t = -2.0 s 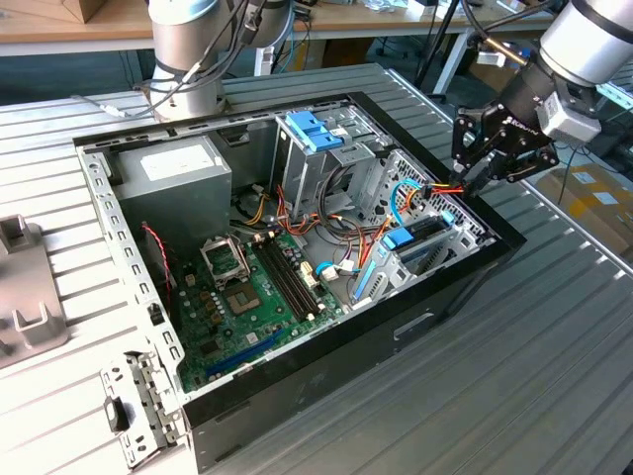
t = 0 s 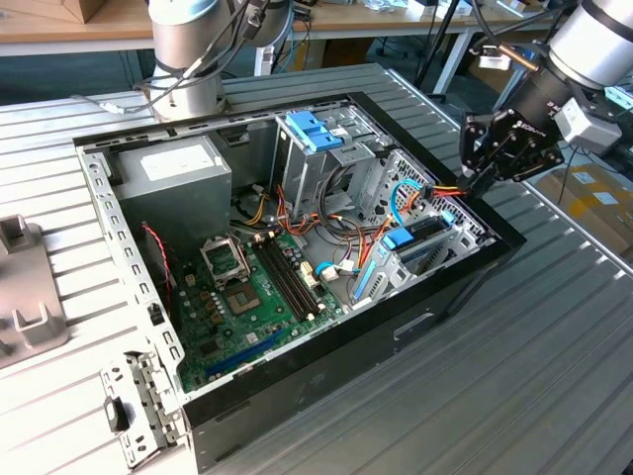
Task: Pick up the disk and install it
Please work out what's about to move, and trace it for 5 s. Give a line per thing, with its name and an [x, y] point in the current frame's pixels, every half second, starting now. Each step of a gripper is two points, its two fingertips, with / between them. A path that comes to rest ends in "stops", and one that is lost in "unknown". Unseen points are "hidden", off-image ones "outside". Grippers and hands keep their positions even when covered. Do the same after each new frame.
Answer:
black power connector with coloured wires: [466, 191] [466, 191] [466, 191] [466, 190] [467, 189] [463, 190] [455, 195] [446, 200] [437, 205] [432, 208] [432, 208]
gripper: [461, 184]/[478, 189] [467, 186]/[473, 188] [467, 186]/[473, 188] [467, 185]/[473, 187] [468, 183]/[474, 185] [466, 183]/[470, 185] [458, 186]/[462, 187] [451, 189]/[456, 190] [435, 201]/[440, 202] stops

